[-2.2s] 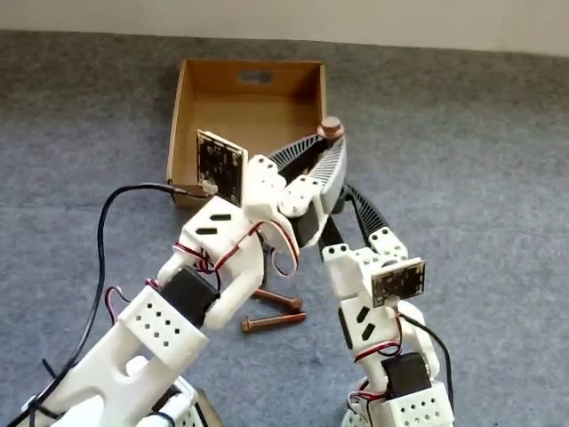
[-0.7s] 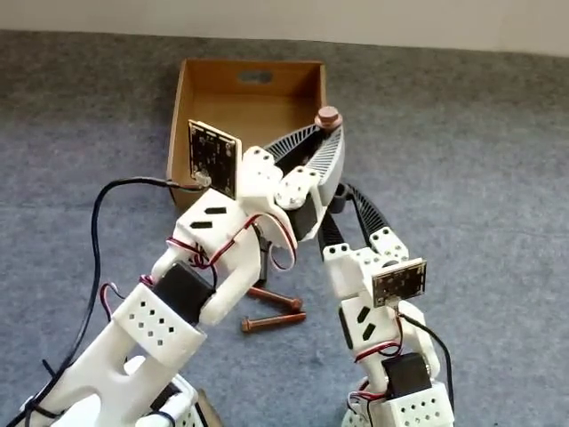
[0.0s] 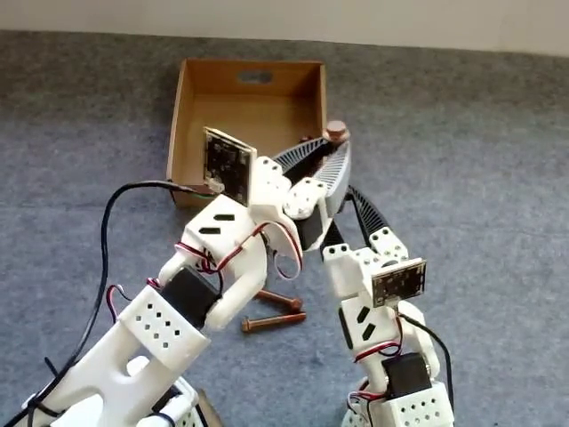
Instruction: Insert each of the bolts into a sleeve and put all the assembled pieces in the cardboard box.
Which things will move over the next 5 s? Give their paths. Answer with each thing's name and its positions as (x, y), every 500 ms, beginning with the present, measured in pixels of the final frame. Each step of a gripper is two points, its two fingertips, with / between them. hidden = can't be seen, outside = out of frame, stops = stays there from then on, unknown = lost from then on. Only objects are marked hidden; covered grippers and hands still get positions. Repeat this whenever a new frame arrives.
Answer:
copper bolt: (332, 151) (346, 165) (341, 177) (337, 190) (335, 199) (334, 203) (333, 209) (340, 199) (323, 146) (304, 108) (294, 125)
black sleeve: (336, 198) hidden hidden (335, 197) (335, 199) (335, 200) (333, 207) (340, 196) (323, 143) (304, 104) (294, 120)
left gripper: (327, 139)/(348, 140) (342, 151)/(362, 157) (336, 161)/(360, 169) (330, 171)/(358, 180) (325, 181)/(351, 192) (282, 179)/(319, 193) (168, 226)/(189, 231) (144, 241)/(160, 243) (148, 243)/(164, 245) stops
right gripper: (323, 188)/(348, 185) (323, 188)/(348, 185) (323, 187)/(348, 185) (323, 187)/(348, 184) (322, 189)/(348, 185) (322, 191)/(348, 186) (320, 199)/(345, 194) (326, 190)/(353, 182) (311, 142)/(335, 137) (294, 106)/(315, 103) (284, 122)/(305, 118)

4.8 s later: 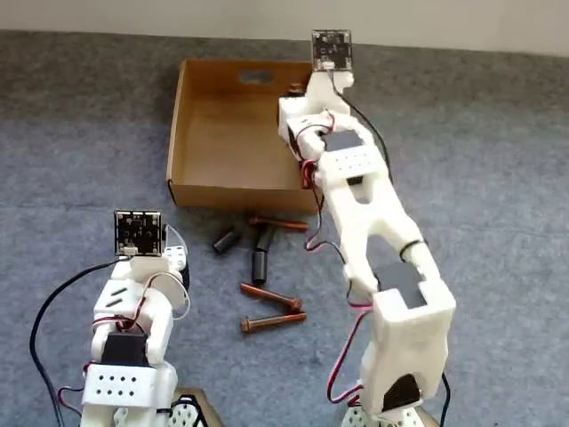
copper bolt: (296, 107) (285, 135) (281, 147) (286, 155) (291, 162) (293, 165) (293, 165) (293, 165) hidden hidden hidden
black sleeve: (296, 102) (285, 130) (281, 141) (285, 149) (290, 156) (292, 159) (292, 159) (292, 159) hidden hidden hidden
left gripper: (151, 244)/(167, 246) (151, 245)/(167, 247) (151, 246)/(167, 247) (151, 246)/(167, 247) (151, 246)/(167, 247) (146, 247)/(162, 249) (138, 250)/(154, 252) (130, 262)/(146, 265) stops
right gripper: (286, 103)/(307, 101) (275, 132)/(296, 128) (269, 140)/(293, 136) (269, 142)/(296, 138) (269, 144)/(299, 140) (276, 139)/(307, 134) (286, 128)/(318, 123) (297, 147)/(327, 141) (291, 229)/(319, 218) (278, 270)/(303, 257) (266, 271)/(289, 260)

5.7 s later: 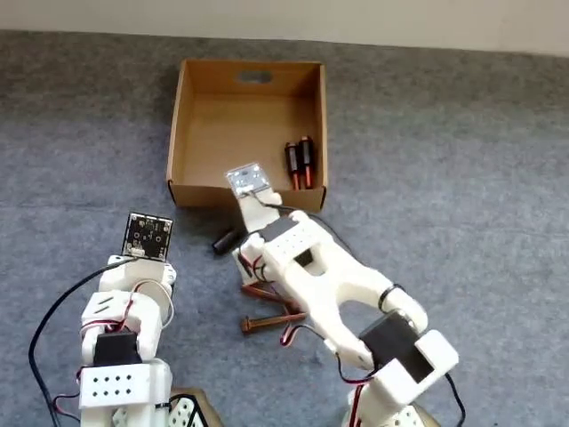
black sleeve: hidden hidden hidden hidden (366, 280) (360, 259) (358, 264) (369, 264) (391, 262) stops
left gripper: (134, 261)/(150, 263) (134, 261)/(150, 263) (134, 261)/(150, 263) (134, 261)/(150, 263) (135, 262)/(151, 265) (127, 250)/(144, 254) (130, 234)/(147, 244) (177, 258)/(191, 276) (226, 290)/(243, 313) (232, 305)/(249, 326) (234, 310)/(249, 327)
right gripper: (250, 273)/(269, 264) (318, 275)/(338, 270) (356, 290)/(377, 288) (358, 298)/(379, 295) (354, 282)/(377, 279) (347, 259)/(372, 257) (345, 264)/(370, 263) (356, 263)/(381, 264) (379, 261)/(404, 265) stops

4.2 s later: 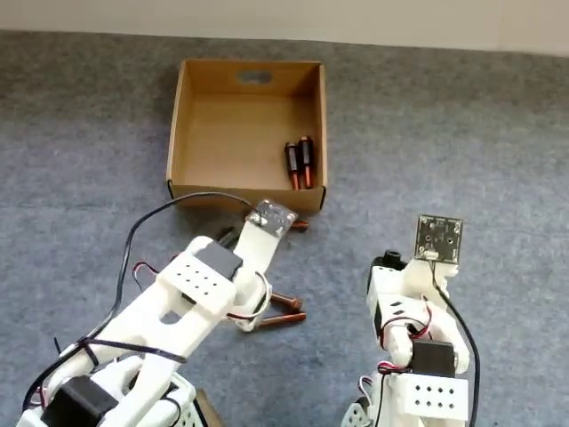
copper bolt: (273, 322) (273, 321) (273, 318) (273, 318) (268, 322) (260, 326) (260, 326) (255, 332) (237, 325) (218, 302) (206, 302)
left gripper: (231, 302)/(250, 322) (233, 307)/(249, 328) (235, 312)/(249, 326) (234, 311)/(248, 326) (232, 312)/(244, 330) (230, 316)/(241, 337) (231, 318)/(241, 338) (227, 323)/(233, 342) (212, 313)/(213, 331) (194, 290)/(194, 307) (182, 287)/(186, 305)

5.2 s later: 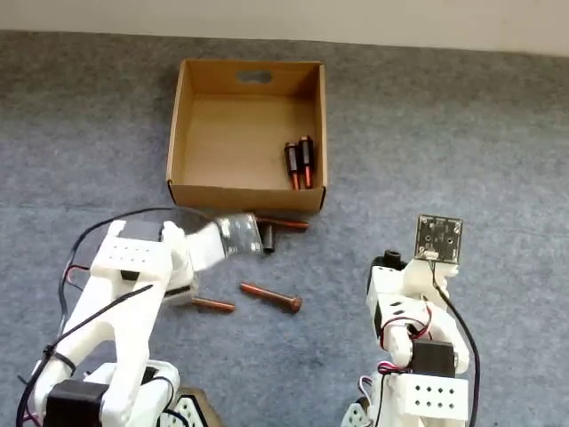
copper bolt: (202, 302) (202, 302) (202, 301) (203, 303) (202, 315) (202, 315) (202, 312) (206, 288) (212, 276) (205, 288) (199, 296)
left gripper: (179, 286)/(183, 304) (161, 282)/(185, 290) (161, 297)/(188, 293) (164, 295)/(188, 287) (158, 289)/(186, 282) (159, 305)/(190, 301) (162, 327)/(193, 324) (175, 290)/(193, 281) (185, 272)/(203, 260) (184, 277)/(204, 269) (185, 281)/(205, 276)

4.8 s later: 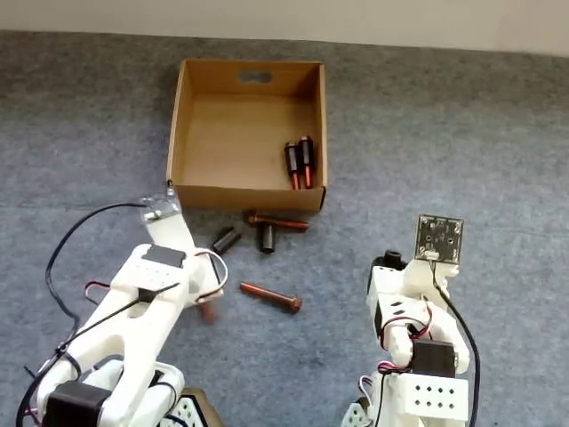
black sleeve: (391, 262) (391, 262) (391, 262) (391, 262) (391, 262) (391, 262) (352, 234) (329, 208) stops
copper bolt: (200, 295) (197, 297) (194, 299) (194, 300) (193, 295) (219, 242) (247, 196) (272, 187) (287, 186) (307, 179) (315, 172)
left gripper: (184, 281)/(204, 275) (186, 280)/(206, 279) (187, 280)/(208, 282) (188, 281)/(207, 285) (187, 275)/(206, 278) (212, 226)/(229, 230) (235, 185)/(255, 187) (255, 179)/(280, 178) (278, 176)/(304, 176) (305, 167)/(327, 169) (313, 159)/(333, 161)
right gripper: (379, 261)/(404, 265) (379, 261)/(404, 265) (379, 261)/(404, 265) (379, 261)/(404, 265) (379, 261)/(404, 265) (379, 261)/(404, 265) (339, 232)/(364, 229) (316, 205)/(341, 199) stops

